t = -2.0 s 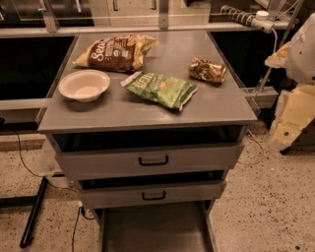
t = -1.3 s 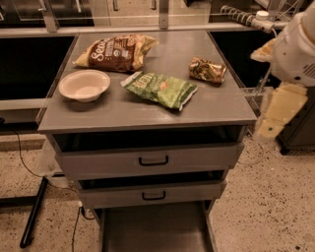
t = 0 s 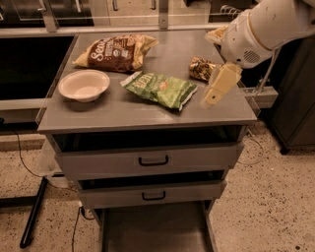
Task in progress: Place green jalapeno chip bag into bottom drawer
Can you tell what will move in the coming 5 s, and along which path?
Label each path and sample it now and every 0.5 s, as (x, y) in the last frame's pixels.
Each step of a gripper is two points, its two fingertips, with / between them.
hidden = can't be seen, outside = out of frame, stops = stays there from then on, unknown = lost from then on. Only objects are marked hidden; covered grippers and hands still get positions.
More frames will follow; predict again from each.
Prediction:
green jalapeno chip bag: (160, 90) (160, 90) (160, 90) (160, 90) (160, 90) (160, 89) (160, 86) (161, 85) (162, 84) (165, 85) (171, 86)
robot gripper: (205, 106)/(205, 36) (194, 107)/(200, 45) (184, 106)/(193, 52) (174, 105)/(184, 58) (164, 104)/(173, 62) (163, 106)/(171, 71) (161, 100)/(168, 75) (162, 97)/(167, 78) (162, 94)/(166, 82) (165, 94)/(169, 82) (172, 94)/(175, 82)

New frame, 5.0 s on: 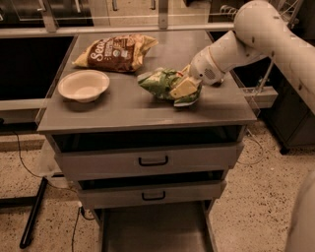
green jalapeno chip bag: (171, 86) (180, 92) (192, 105) (205, 137) (209, 170) (205, 175) (190, 187) (186, 195) (183, 199) (180, 201) (177, 206)
robot gripper: (172, 94)/(175, 82) (182, 102)/(185, 89) (196, 119)/(200, 103) (209, 151)/(213, 133) (213, 186)/(217, 167) (208, 190)/(213, 171) (196, 200)/(199, 183) (190, 206)/(193, 190) (188, 208)/(190, 193) (184, 209)/(186, 195) (182, 215)/(183, 201)

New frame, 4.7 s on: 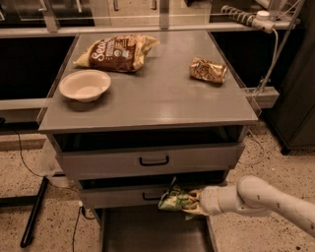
green jalapeno chip bag: (179, 201) (176, 208) (173, 216) (171, 218) (169, 219) (166, 221) (163, 224) (160, 226) stops
robot gripper: (183, 210)/(185, 195) (181, 217)/(182, 203) (179, 224)/(179, 211) (177, 226)/(176, 213) (174, 226)/(173, 214) (171, 228)/(171, 216) (168, 231)/(168, 219) (166, 233)/(166, 221) (166, 234)/(166, 219) (166, 236)/(165, 218) (165, 238)/(164, 216)

